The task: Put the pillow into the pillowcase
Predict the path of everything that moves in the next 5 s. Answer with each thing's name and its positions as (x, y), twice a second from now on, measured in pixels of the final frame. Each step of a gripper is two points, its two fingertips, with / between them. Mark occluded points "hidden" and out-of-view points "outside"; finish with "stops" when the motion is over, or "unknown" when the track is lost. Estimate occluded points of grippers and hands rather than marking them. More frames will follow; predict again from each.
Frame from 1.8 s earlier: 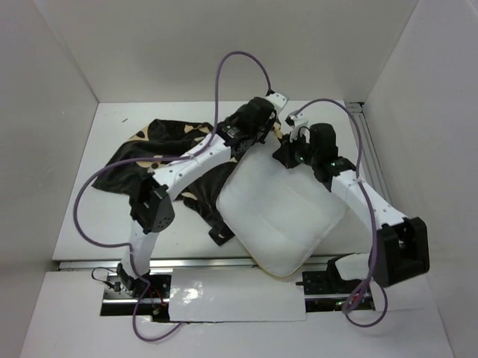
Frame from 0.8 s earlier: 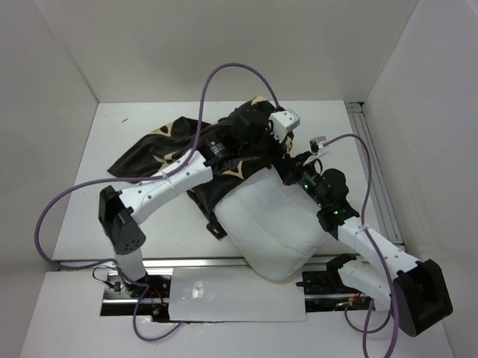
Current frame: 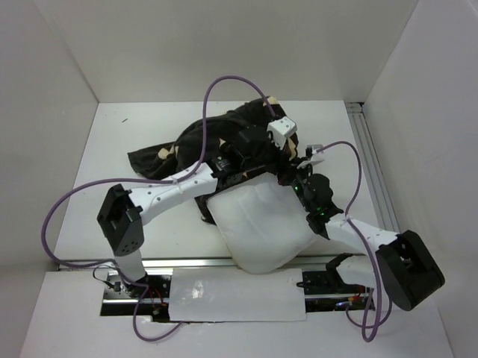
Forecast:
white pillow with yellow edge: (265, 209) (270, 207) (273, 207) (274, 206) (275, 206) (275, 206) (275, 199) (271, 189) (266, 180) (260, 180) (262, 181)
black pillowcase with beige flowers: (223, 149) (224, 151) (224, 153) (224, 154) (225, 154) (225, 154) (220, 155) (211, 157) (198, 161) (183, 170) (184, 171)
robot's left gripper: (290, 162)/(290, 162) (290, 181)/(290, 181) (285, 182)/(297, 191) (255, 192)/(273, 207) (188, 213)/(211, 213) (195, 215)/(216, 213) (211, 214)/(212, 214) (225, 208)/(225, 208) (233, 222)/(233, 222) (234, 236)/(234, 236) (239, 221)/(257, 236)
robot's right gripper: (275, 159)/(275, 159) (285, 165)/(285, 165) (283, 158)/(300, 162) (296, 172)/(317, 177) (239, 220)/(259, 205) (236, 223)/(253, 212) (245, 213)/(245, 213) (247, 190)/(247, 190) (245, 165)/(245, 165) (232, 185)/(232, 185) (249, 175)/(269, 173)

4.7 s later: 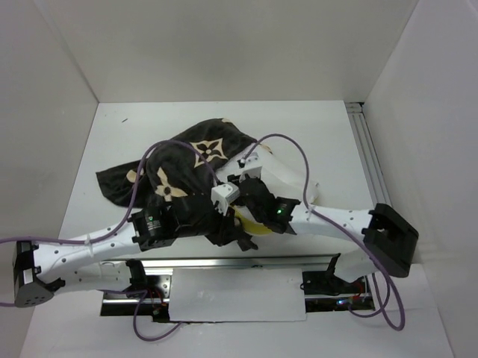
white pillow with yellow edge: (259, 181) (264, 181) (266, 182) (267, 182) (267, 182) (267, 179) (257, 188) (254, 195) (258, 199) (264, 202) (270, 204)
black pillowcase with beige flowers: (180, 172) (187, 171) (188, 171) (188, 172) (188, 172) (188, 171) (181, 170) (193, 162) (200, 160) (206, 159) (213, 158)
robot's left gripper: (237, 233)/(241, 236) (237, 205)/(261, 217) (236, 141)/(259, 148) (226, 136)/(247, 144) (229, 137)/(234, 139) (232, 134)/(232, 134) (238, 121)/(238, 121) (262, 142)/(262, 142) (271, 163)/(271, 163) (280, 169)/(280, 169) (284, 208)/(284, 208)
robot's right gripper: (229, 186)/(244, 182) (266, 166)/(288, 167) (290, 163)/(311, 166) (294, 147)/(314, 149) (276, 149)/(294, 144) (266, 152)/(273, 148) (263, 151)/(263, 151) (259, 151)/(259, 151) (262, 162)/(262, 162) (279, 154)/(279, 154) (284, 159)/(284, 159)

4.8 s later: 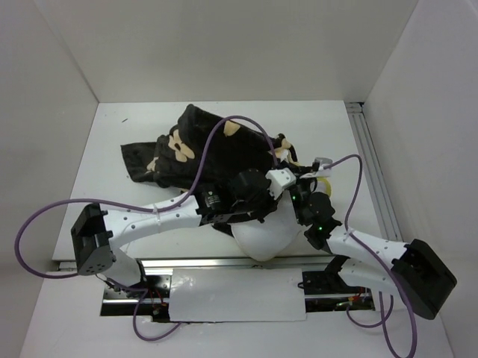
white pillow with yellow edge: (267, 204) (274, 205) (278, 206) (279, 207) (279, 207) (279, 207) (279, 207) (274, 196) (263, 179) (252, 183) (249, 192)
black pillowcase with beige flowers: (210, 159) (218, 157) (225, 162) (227, 163) (227, 163) (227, 163) (227, 163) (224, 157) (193, 166) (182, 170) (181, 172)
robot's left gripper: (277, 210)/(277, 210) (297, 192)/(297, 192) (292, 174)/(306, 186) (267, 169)/(285, 182) (199, 214)/(221, 217) (199, 228)/(219, 228) (214, 227)/(224, 227) (228, 222)/(228, 222) (236, 220)/(236, 220) (240, 234)/(245, 240) (240, 202)/(258, 218)
robot's right gripper: (281, 158)/(281, 158) (292, 159)/(292, 159) (295, 152)/(312, 164) (310, 156)/(328, 173) (246, 205)/(270, 196) (242, 234)/(264, 218) (247, 238)/(267, 225) (253, 213)/(253, 213) (237, 165)/(237, 165) (231, 192)/(240, 189) (254, 186)/(278, 184)

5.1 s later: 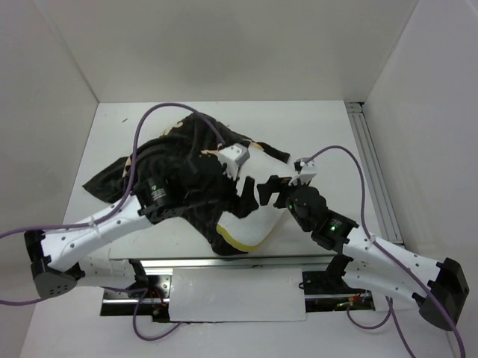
white pillow with yellow edge: (249, 194) (250, 194) (250, 194) (251, 194) (240, 194) (234, 199) (235, 202) (226, 203) (230, 202) (238, 205) (241, 210)
black pillowcase with beige flowers: (181, 173) (181, 173) (181, 173) (181, 173) (175, 170) (189, 159) (211, 152) (207, 159) (207, 162) (210, 168) (216, 170)
robot's left gripper: (237, 192)/(258, 205) (236, 145)/(257, 153) (227, 142)/(237, 147) (237, 145)/(237, 145) (244, 138)/(244, 138) (257, 134)/(257, 134) (272, 172)/(272, 172) (277, 184)/(277, 184) (277, 187)/(277, 187) (282, 182)/(282, 182) (274, 183)/(291, 194)
robot's right gripper: (258, 184)/(282, 183) (294, 161)/(317, 168) (284, 163)/(303, 167) (271, 165)/(289, 162) (255, 167)/(255, 167) (256, 162)/(256, 162) (257, 166)/(257, 166) (259, 156)/(259, 156) (265, 160)/(265, 160) (272, 174)/(292, 180) (286, 192)/(311, 196)

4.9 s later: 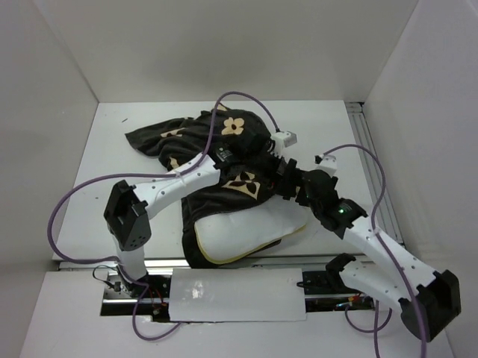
white pillow with yellow edge: (241, 210) (241, 210) (243, 206) (250, 190) (250, 191) (251, 190) (252, 188) (242, 182) (223, 176) (206, 171) (201, 170)
black pillowcase with beige flowers: (215, 170) (217, 170) (217, 169) (220, 155) (222, 156) (223, 156) (223, 155) (209, 156) (184, 161) (161, 165) (156, 163)
robot's left gripper: (279, 184)/(295, 195) (250, 194)/(268, 202) (214, 202)/(230, 200) (217, 183)/(236, 182) (181, 225)/(202, 220) (185, 229)/(204, 225) (200, 226)/(205, 225) (210, 207)/(210, 207) (223, 214)/(223, 214) (237, 229)/(237, 229) (237, 225)/(257, 241)
robot's right gripper: (287, 188)/(312, 193) (266, 207)/(288, 203) (261, 193)/(284, 190) (260, 171)/(283, 168) (226, 226)/(245, 206) (227, 228)/(237, 215) (234, 214)/(235, 213) (229, 193)/(229, 193) (216, 134)/(216, 134) (211, 170)/(212, 170) (222, 178)/(240, 171)

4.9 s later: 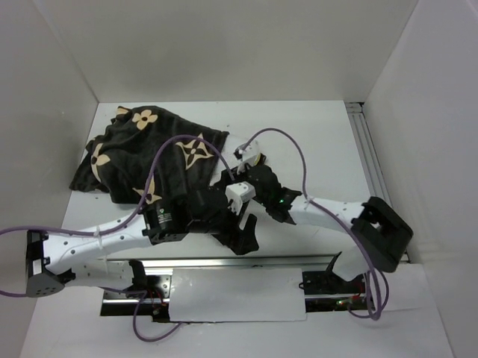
white pillow with yellow edge: (200, 170) (203, 172) (203, 172) (203, 172) (202, 172) (199, 173) (196, 177) (201, 176) (207, 178) (209, 179) (207, 173)
black pillowcase with beige flowers: (156, 162) (158, 166) (158, 166) (158, 166) (158, 166) (162, 168) (176, 171) (180, 167) stops
robot's left gripper: (240, 231)/(259, 246) (215, 175)/(239, 179) (210, 148)/(229, 152) (206, 146)/(213, 147) (213, 147)/(213, 147) (227, 136)/(227, 136) (250, 141)/(250, 141) (259, 150)/(259, 150) (251, 138)/(277, 149) (227, 183)/(249, 195) (233, 189)/(233, 189)
robot's right gripper: (215, 183)/(231, 175) (252, 160)/(272, 159) (259, 162)/(278, 163) (248, 163)/(265, 164) (240, 157)/(255, 161) (235, 157)/(236, 157) (231, 153)/(232, 153) (234, 145)/(234, 144) (251, 170)/(270, 170) (282, 187)/(302, 192) (278, 193)/(298, 195)

